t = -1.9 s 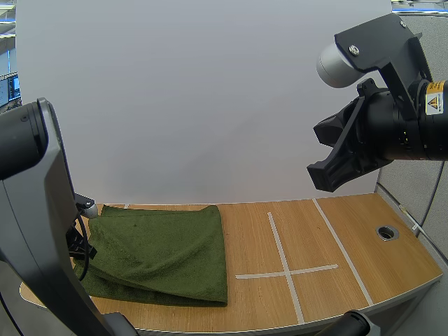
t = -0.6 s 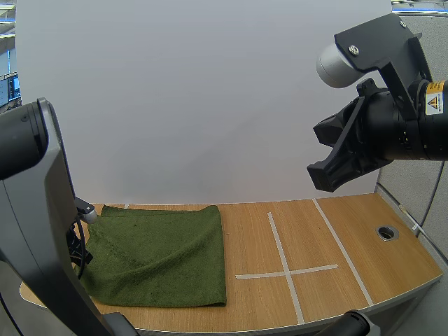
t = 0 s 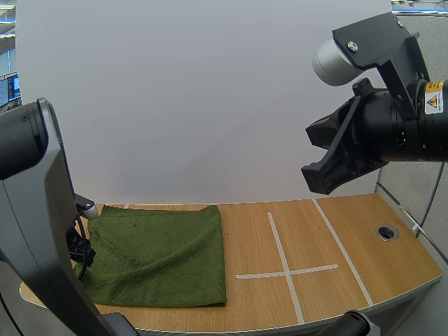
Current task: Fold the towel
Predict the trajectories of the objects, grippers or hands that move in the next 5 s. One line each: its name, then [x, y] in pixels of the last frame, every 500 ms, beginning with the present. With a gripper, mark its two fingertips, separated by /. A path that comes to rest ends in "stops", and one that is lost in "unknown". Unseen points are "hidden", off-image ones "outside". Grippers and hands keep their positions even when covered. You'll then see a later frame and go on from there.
left gripper: [78, 270]/[71, 261] [84, 286]/[73, 276] [84, 290]/[72, 279] [73, 282]/[61, 271] [62, 260]/[53, 251] [64, 225]/[55, 217] [76, 203]/[69, 196] [86, 207]/[81, 199] [92, 207]/[87, 200] [94, 213]/[89, 206] [99, 214]/[93, 209]
right gripper: [307, 130]/[311, 127] [307, 130]/[311, 127] [306, 130]/[310, 127] [305, 130]/[310, 127] [291, 162]/[294, 159] [268, 196]/[271, 192] [252, 200]/[256, 196] stops

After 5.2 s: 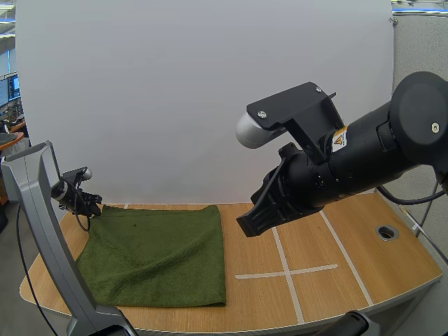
left gripper: [99, 215]/[94, 209] [102, 220]/[95, 213] [102, 220]/[97, 216] [100, 215]/[97, 213] [104, 209]/[102, 207] [109, 203]/[107, 201] [107, 202]/[105, 200] [105, 201]/[103, 199] [108, 200]/[102, 195] [105, 188]/[99, 181] [92, 200]/[88, 192]
right gripper: [251, 200]/[255, 195] [251, 200]/[255, 195] [251, 200]/[255, 195] [250, 200]/[254, 195] [250, 199]/[255, 195] [252, 199]/[256, 195] [252, 199]/[256, 195] [252, 199]/[256, 195] [252, 199]/[256, 195] [255, 197]/[259, 192] [258, 184]/[261, 180]

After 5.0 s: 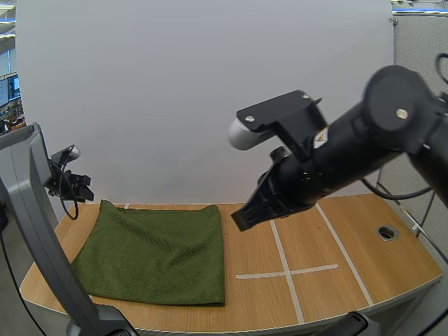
left gripper: [92, 200]/[88, 192] [101, 220]/[97, 211] [110, 240]/[105, 229] [111, 253]/[105, 242] [102, 259]/[96, 248] [97, 265]/[90, 253] [95, 267]/[89, 255] [94, 269]/[89, 257] stops
right gripper: [258, 184]/[261, 180] [229, 195]/[233, 191] [201, 206]/[204, 203] [174, 214]/[177, 211] [156, 216]/[159, 213] [150, 219]/[152, 216] [147, 223]/[150, 220] [147, 223]/[149, 220] [147, 223]/[150, 220] [148, 221]/[151, 219] [145, 222]/[147, 220]

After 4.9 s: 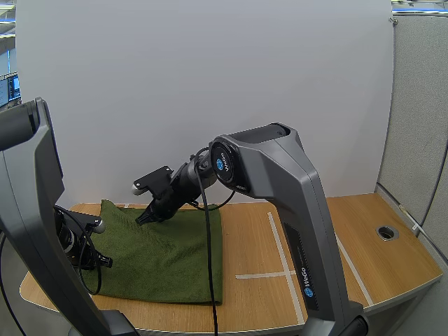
left gripper: [94, 270]/[88, 258] [94, 270]/[88, 258] [94, 270]/[88, 258] [94, 270]/[88, 258] [94, 270]/[88, 258] [94, 270]/[88, 258] [90, 240]/[81, 231] [91, 235]/[82, 226] [92, 229]/[82, 221] stops
right gripper: [146, 222]/[148, 219] [141, 224]/[144, 221] [140, 223]/[143, 220] [148, 218]/[151, 216] [150, 208]/[153, 205] [161, 207]/[166, 203] [206, 220]/[220, 211] [206, 225]/[224, 220] [207, 231]/[228, 229] [203, 236]/[225, 235] [199, 240]/[217, 240]

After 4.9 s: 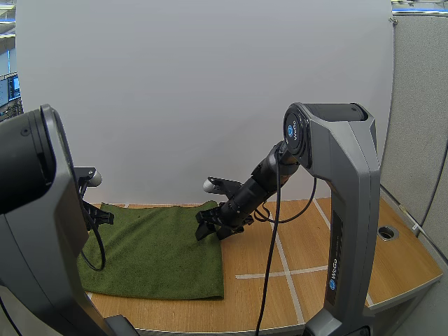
green towel: [154, 253] [153, 254] [171, 253] [215, 252] [223, 252] [232, 251] stops
left gripper: [92, 227]/[83, 219] [97, 232]/[87, 223] [102, 233]/[90, 225] [104, 234]/[92, 225] [111, 236]/[99, 227] [118, 238]/[106, 230] [136, 246]/[128, 236] [155, 254]/[151, 242] [154, 271]/[151, 259] [153, 280]/[150, 268] [152, 281]/[150, 270]
right gripper: [197, 239]/[220, 239] [204, 244]/[207, 244] [228, 235]/[231, 235] [273, 229]/[276, 229] [278, 228]/[291, 227] [283, 227]/[305, 225] [274, 218]/[292, 215] [265, 209]/[278, 204] [272, 223]/[279, 220] [275, 227]/[279, 226] [275, 228]/[279, 227]

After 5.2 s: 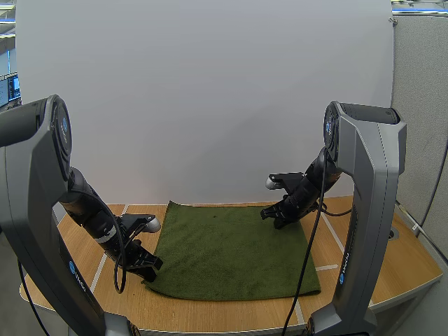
left gripper: [152, 282]/[150, 270] [154, 285]/[152, 273] [159, 290]/[156, 278] [158, 290]/[156, 278] [154, 274]/[151, 262] [145, 231]/[140, 221] [144, 227]/[139, 217] stops
right gripper: [276, 228]/[279, 227] [277, 228]/[280, 226] [277, 226]/[281, 225] [282, 207]/[285, 206] [289, 198]/[294, 196] [295, 201]/[305, 199] [290, 204]/[299, 202] [284, 207]/[292, 205] [282, 208]/[288, 206] [284, 203]/[288, 202] [287, 212]/[290, 211]

